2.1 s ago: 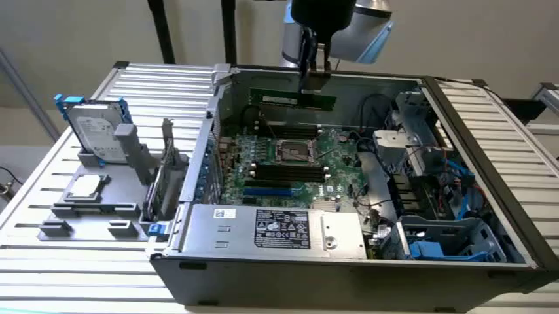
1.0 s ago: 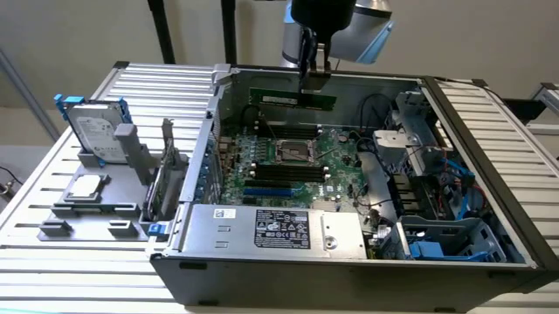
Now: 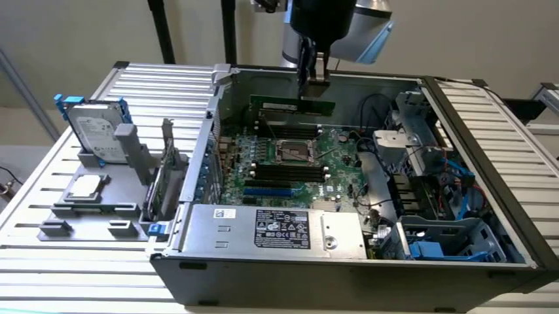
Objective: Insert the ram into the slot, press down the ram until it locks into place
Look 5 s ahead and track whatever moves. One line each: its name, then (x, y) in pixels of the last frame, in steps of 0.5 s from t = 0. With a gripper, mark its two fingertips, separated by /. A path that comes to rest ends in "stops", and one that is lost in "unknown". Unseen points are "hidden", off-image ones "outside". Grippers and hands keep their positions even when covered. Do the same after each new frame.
green RAM stick: (292, 106) (291, 110) (290, 115) (290, 119) (289, 124) (290, 127) (290, 130) (290, 134) (291, 137) (291, 141) (290, 144)
gripper: (301, 111)/(301, 112) (300, 115)/(300, 117) (299, 120)/(300, 121) (299, 124)/(299, 126) (299, 128)/(299, 130) (299, 132)/(299, 133) (300, 135)/(300, 136) (300, 139)/(300, 140) (299, 142)/(299, 144) (299, 146)/(299, 147) (298, 150)/(298, 151)

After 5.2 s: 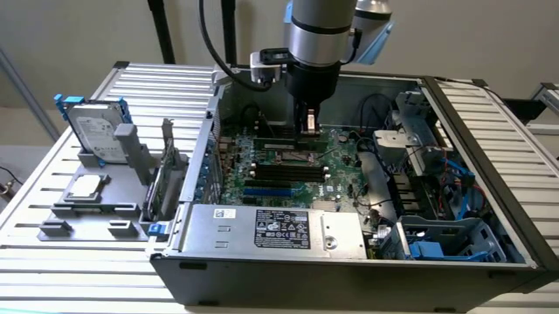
green RAM stick: (290, 146) (290, 149) (289, 153) (288, 156) (289, 159) (290, 161) stops
gripper: (298, 151)/(298, 152) (297, 155)/(298, 156) (297, 158)/(297, 160) (297, 162)/(297, 163) (297, 165)/(297, 166) (298, 166)/(298, 167) stops

